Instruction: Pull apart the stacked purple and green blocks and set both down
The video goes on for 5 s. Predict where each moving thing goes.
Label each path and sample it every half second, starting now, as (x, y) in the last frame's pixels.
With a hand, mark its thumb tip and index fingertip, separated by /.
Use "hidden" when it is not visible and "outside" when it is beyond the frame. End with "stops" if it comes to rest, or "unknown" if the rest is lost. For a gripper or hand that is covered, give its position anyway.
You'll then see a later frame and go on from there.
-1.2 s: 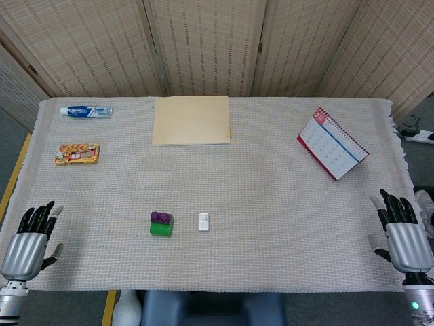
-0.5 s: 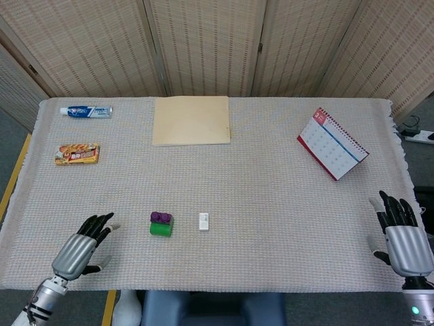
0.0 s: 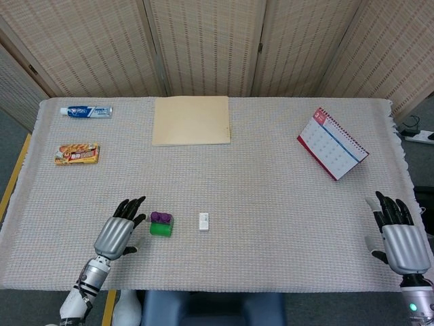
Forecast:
purple block: (161, 217) (161, 217) (161, 217) (159, 213) (159, 215) (167, 217) (178, 219) (182, 219) (190, 221) (195, 222) (192, 218)
green block: (161, 227) (161, 227) (161, 227) (162, 222) (165, 222) (175, 224) (187, 226) (192, 227) (198, 229) (203, 229) (210, 227)
left robot hand: (143, 240)/(150, 217) (161, 229)/(167, 207) (162, 225)/(165, 209) (160, 221)/(162, 206) (160, 223)/(163, 207) (169, 225)/(171, 209) (180, 227)/(181, 212) (184, 228)/(186, 212) (192, 229)/(193, 214) (197, 230)/(198, 214) (194, 226)/(195, 211)
right robot hand: (366, 237)/(367, 198) (368, 236)/(369, 198) (369, 235)/(370, 196) (366, 236)/(367, 198) (321, 241)/(320, 202) (252, 246)/(253, 207) (220, 243)/(223, 203) (209, 244)/(213, 204) (206, 243)/(208, 207) (207, 242)/(208, 212) (212, 241)/(213, 213)

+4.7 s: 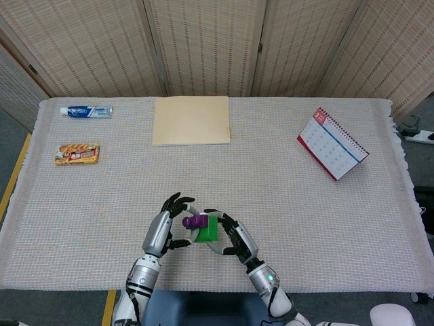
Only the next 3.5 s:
purple block: (195, 221) (190, 216) (174, 212) (157, 214) (161, 218) (165, 218) stops
green block: (205, 229) (213, 226) (230, 223) (260, 223) (274, 218) (274, 211) (278, 214) (278, 214)
left robot hand: (197, 230)/(199, 214) (191, 224)/(193, 208) (176, 220)/(177, 205) (158, 221)/(159, 207) (161, 228)/(161, 203) (151, 236)/(154, 197) (110, 244)/(114, 205) (79, 247)/(79, 209)
right robot hand: (207, 242)/(208, 214) (216, 240)/(217, 213) (234, 237)/(233, 211) (264, 234)/(259, 210) (282, 234)/(274, 205) (300, 231)/(293, 191) (342, 233)/(341, 191) (370, 244)/(374, 202)

